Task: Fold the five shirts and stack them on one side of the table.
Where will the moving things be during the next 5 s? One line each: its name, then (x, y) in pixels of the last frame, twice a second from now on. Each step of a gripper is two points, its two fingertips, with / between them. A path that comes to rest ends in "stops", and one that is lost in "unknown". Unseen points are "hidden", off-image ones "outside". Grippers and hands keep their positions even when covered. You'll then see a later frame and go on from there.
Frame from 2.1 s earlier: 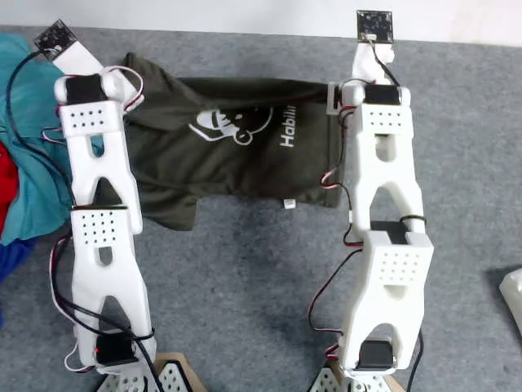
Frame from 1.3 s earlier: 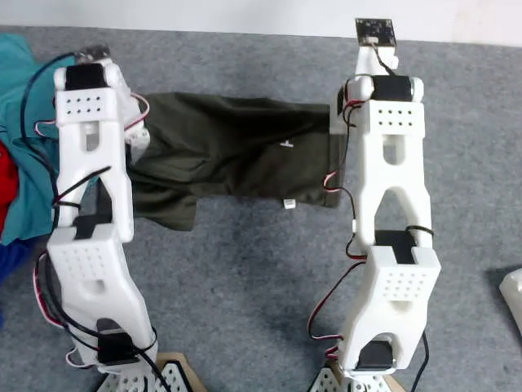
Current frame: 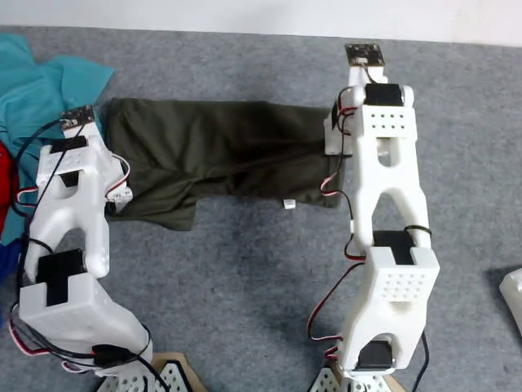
left gripper: (106, 212)/(111, 211) (101, 217)/(106, 216) (95, 231)/(99, 229) (95, 230)/(100, 228) (97, 234)/(139, 229) (97, 237)/(146, 230) (96, 238)/(144, 232) (95, 240)/(143, 234) (100, 231)/(130, 228) (116, 205)/(121, 204) (128, 179)/(133, 178)
right gripper: (350, 155)/(355, 154) (353, 165)/(358, 164) (348, 188)/(353, 187) (344, 205)/(349, 205) (316, 197)/(355, 203) (306, 206)/(351, 210) (300, 219)/(344, 219) (295, 233)/(337, 228) (299, 240)/(330, 235) (310, 248)/(320, 244) (313, 250)/(319, 247)

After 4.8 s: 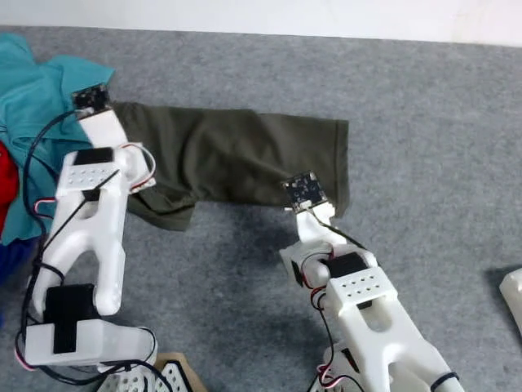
left gripper: (127, 187)/(132, 185) (129, 168)/(134, 166) (131, 155)/(152, 146) (132, 152)/(195, 124) (126, 172)/(188, 156) (121, 174)/(129, 173) (104, 212)/(113, 211) (100, 214)/(144, 203) (104, 200)/(149, 189) (113, 197)/(119, 195) (112, 199)/(118, 197)

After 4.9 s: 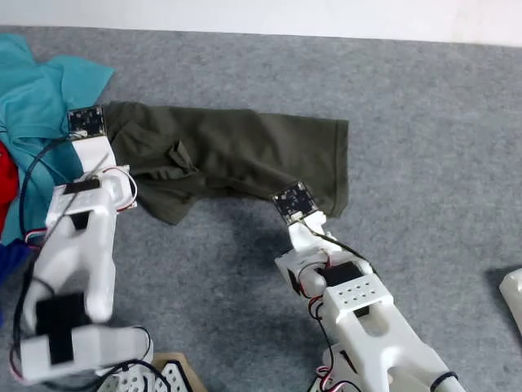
left gripper: (112, 201)/(117, 199) (114, 191)/(119, 189) (116, 177)/(135, 170) (119, 163)/(151, 150) (121, 149)/(166, 130) (124, 145)/(148, 135) (126, 139)/(132, 136) (126, 131)/(142, 126) (121, 125)/(144, 117) (117, 143)/(125, 141) (135, 188)/(141, 187)

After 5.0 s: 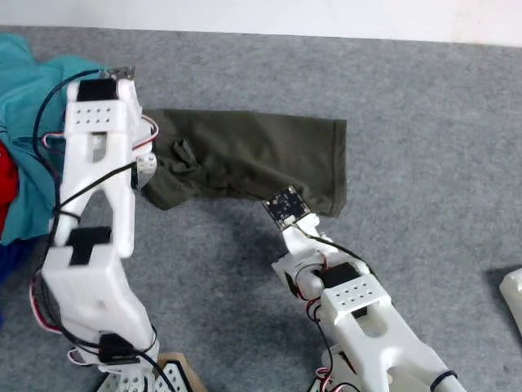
left gripper: (135, 188)/(141, 187) (139, 197)/(145, 196) (146, 185)/(152, 184) (150, 166)/(155, 165) (149, 147)/(155, 146) (147, 144)/(152, 143) (146, 178)/(152, 177) (144, 169)/(150, 169) (145, 157)/(151, 156) (146, 150)/(152, 149) (148, 161)/(154, 160)

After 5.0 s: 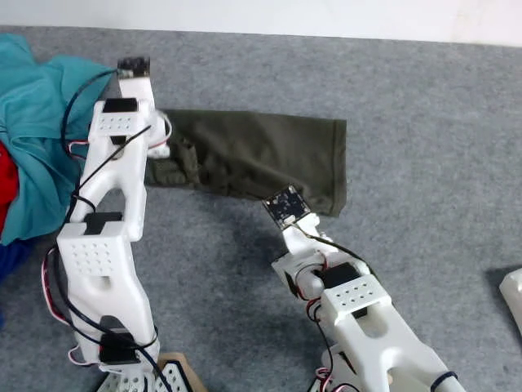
dark olive T-shirt: (224, 154) (223, 155) (223, 155) (223, 155) (223, 155) (222, 155) (222, 154) (222, 155) (214, 153) (191, 149) (163, 145)
left gripper: (148, 161)/(154, 160) (139, 175)/(145, 174) (129, 160)/(135, 159) (117, 173)/(123, 171) (110, 193)/(116, 192) (95, 201)/(101, 199) (79, 206)/(85, 203) (31, 220)/(37, 217) (2, 231)/(6, 227) (0, 237)/(4, 233) (1, 244)/(5, 240)
right gripper: (306, 258)/(312, 256) (306, 258)/(312, 256) (299, 239)/(332, 232) (309, 195)/(352, 193) (318, 164)/(356, 166) (329, 158)/(354, 159) (340, 156)/(351, 156) (346, 151)/(351, 151) (321, 134)/(326, 134) (251, 123)/(256, 121) (166, 120)/(170, 117)

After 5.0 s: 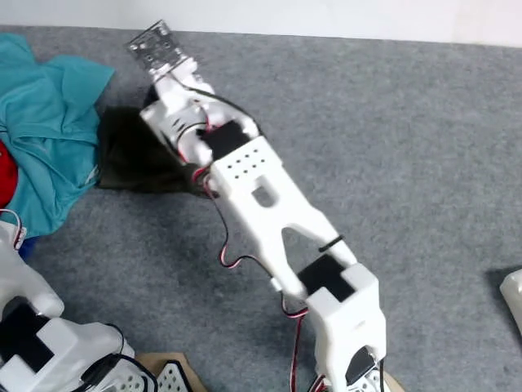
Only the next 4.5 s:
dark olive T-shirt: (163, 145) (157, 145) (159, 150) (160, 152) stops
left gripper: (1, 244)/(5, 240) (1, 245)/(5, 241) (29, 233)/(33, 229) (70, 189)/(75, 186) (125, 157)/(131, 155) (162, 156)/(168, 154) (174, 160)/(181, 159) (148, 167)/(154, 165) (122, 174)/(127, 172) (95, 182)/(101, 180)
right gripper: (166, 120)/(170, 117) (126, 142)/(131, 138) (157, 101)/(183, 100) (242, 68)/(281, 73) (338, 88)/(384, 100) (352, 153)/(395, 165) (326, 214)/(363, 222) (321, 216)/(360, 222) (312, 213)/(353, 218) (304, 210)/(346, 215)

